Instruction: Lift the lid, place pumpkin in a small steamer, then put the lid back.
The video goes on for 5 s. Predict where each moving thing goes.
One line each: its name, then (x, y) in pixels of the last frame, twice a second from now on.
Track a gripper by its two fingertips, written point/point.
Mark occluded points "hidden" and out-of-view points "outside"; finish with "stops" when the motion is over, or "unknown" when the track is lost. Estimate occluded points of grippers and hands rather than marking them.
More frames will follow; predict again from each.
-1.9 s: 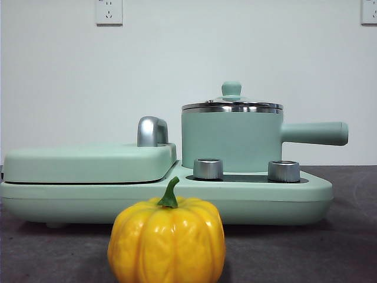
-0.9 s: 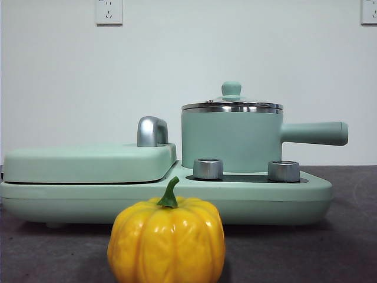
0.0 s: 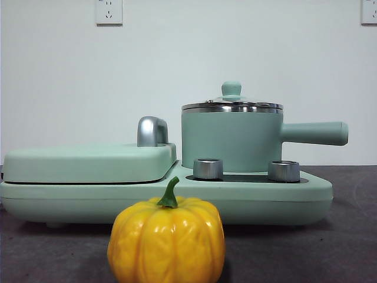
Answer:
glass lid with green knob: (232, 100) (232, 100) (232, 100) (232, 100) (232, 100) (232, 100) (232, 100) (232, 100) (233, 100) (229, 95) (202, 59)
left gripper: outside outside (11, 4)/(14, 1) (38, 17)/(48, 12) (89, 9)/(103, 5) (150, 21)/(171, 8) (207, 55)/(230, 44) (221, 82)/(243, 75) (234, 92)/(243, 88) (234, 85)/(237, 81) (207, 45)/(211, 40)
right gripper: outside outside (358, 14)/(361, 18) (337, 22)/(343, 25) (332, 22)/(344, 24) (329, 21)/(345, 24) (328, 19)/(345, 23) (328, 19)/(345, 23) (328, 19)/(345, 23) (328, 19)/(345, 23) (325, 17)/(342, 23)

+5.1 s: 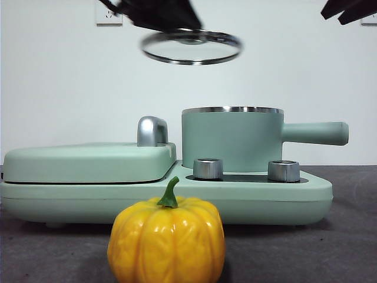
glass lid with green knob: (191, 45) (115, 31) (68, 27) (55, 23) (53, 24) (53, 24) (51, 25) (46, 27) (42, 28) stops
small yellow pumpkin: (167, 242) (167, 242) (167, 242) (167, 242) (167, 242) (174, 242) (223, 214) (278, 81) (264, 46) (229, 76) (219, 111)
left gripper: (197, 29)/(201, 25) (124, 11)/(130, 6) (85, 9)/(91, 5) outside outside outside outside (54, 4)/(60, 1) stops
right gripper: (323, 16)/(340, 22) (298, 20)/(307, 32) (243, 55)/(250, 68) (195, 122)/(206, 125) (161, 201)/(178, 192) (155, 257)/(195, 234) (201, 220)/(244, 201) (248, 69)/(304, 72) (235, 33)/(293, 43) (208, 71)/(250, 72) (199, 118)/(234, 115)

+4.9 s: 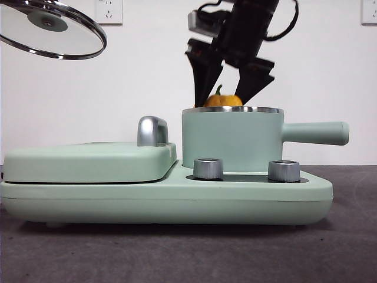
glass lid with green knob: (41, 28) (41, 28) (41, 28) (41, 28) (44, 28) (77, 28) (166, 45) (214, 68) (223, 79) (232, 94) (233, 95)
left gripper: (52, 5)/(58, 1) (51, 5)/(58, 1) (51, 5)/(58, 1) (51, 5)/(58, 1) (55, 4)/(61, 1) (87, 4)/(94, 0) (172, 25)/(176, 20) (220, 53)/(223, 49) (228, 66)/(231, 61) (238, 85)/(241, 81) (239, 85)/(242, 82)
right gripper: (199, 111)/(233, 108) (200, 143)/(237, 143) (201, 146)/(235, 146) (218, 75)/(255, 79) (287, 46)/(329, 53) (365, 39)/(376, 50) outside outside outside outside outside

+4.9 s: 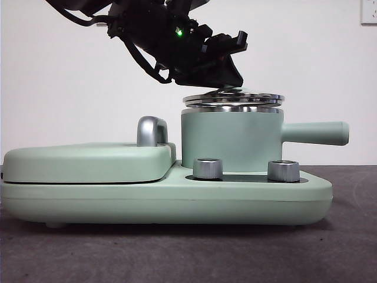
left gripper: (239, 85)/(242, 81) (239, 90)/(242, 86) (236, 94)/(242, 91) (217, 92)/(241, 88) (197, 66)/(227, 55) (140, 69)/(172, 53) (62, 96)/(97, 78) (27, 87)/(55, 69) (25, 80)/(34, 72) (16, 69)/(20, 64) outside
right gripper: outside outside outside outside outside (363, 41)/(376, 59) (302, 72)/(339, 87) (272, 75)/(302, 88) (267, 73)/(278, 79) (269, 71)/(274, 75) (269, 71)/(274, 75)

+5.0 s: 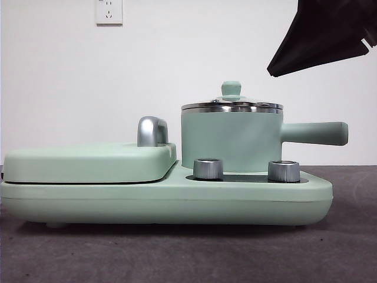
right gripper: (269, 71)/(274, 75) (269, 70)/(274, 74) (269, 70)/(274, 74) (309, 73)/(314, 77) outside outside outside outside outside outside outside

